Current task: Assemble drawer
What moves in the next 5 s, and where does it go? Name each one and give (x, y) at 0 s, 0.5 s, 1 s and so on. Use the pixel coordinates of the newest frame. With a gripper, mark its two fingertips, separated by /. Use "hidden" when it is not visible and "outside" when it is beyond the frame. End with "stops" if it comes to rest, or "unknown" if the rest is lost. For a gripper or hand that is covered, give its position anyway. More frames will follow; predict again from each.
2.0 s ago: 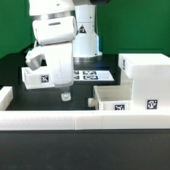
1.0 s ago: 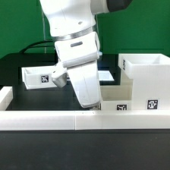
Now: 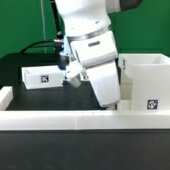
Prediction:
white drawer with knob: (129, 100) (138, 100) stops
gripper: (112, 111)/(106, 98) (118, 111)/(112, 98) (93, 108)/(90, 96) (73, 85)/(76, 78) (70, 86)/(77, 78) (53, 80)/(70, 72) (50, 73)/(73, 68) (49, 66)/(72, 63) (46, 62)/(69, 59) (47, 67)/(68, 64) (45, 77)/(66, 75)

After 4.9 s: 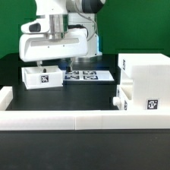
white drawer with knob: (42, 77) (42, 77) (43, 77) (47, 76) (56, 72) (59, 67) (63, 69) (72, 72) (81, 76) (86, 78) (87, 80)
gripper: (45, 75)/(66, 72) (46, 79)/(66, 77) (52, 79)/(61, 78) (57, 78)/(59, 78) (72, 72)/(73, 72) (74, 68)/(76, 68) (74, 69)/(75, 69) (75, 72)/(75, 72) (75, 75)/(75, 74) (80, 78)/(80, 77) (79, 78)/(79, 78)

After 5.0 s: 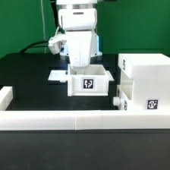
white drawer with knob: (87, 80) (96, 82) (101, 82) (104, 82) (105, 84) (105, 83) (105, 82) (105, 83) stops
gripper: (79, 78)/(79, 78) (86, 80)/(86, 79) (88, 80)/(88, 79) (94, 78)/(94, 78) (94, 81)/(94, 80) (95, 80)/(94, 79) (94, 78)/(94, 78) (94, 82)/(94, 81) (95, 82)/(94, 82) (95, 81)/(95, 81) (95, 81)/(95, 80)

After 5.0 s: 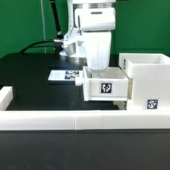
white drawer with knob: (105, 84) (106, 83) (110, 84) (110, 83) (118, 84) (123, 84) (123, 84) (123, 84) (123, 84) (123, 84) (131, 84)
gripper: (95, 81)/(95, 80) (96, 80)/(95, 80) (99, 81)/(99, 81) (100, 81)/(100, 80) (107, 81)/(107, 80) (109, 81)/(109, 81) (115, 70)/(111, 64) (93, 62)/(90, 57) (82, 78)/(79, 71) (93, 86)/(89, 77) (106, 85)/(101, 76)

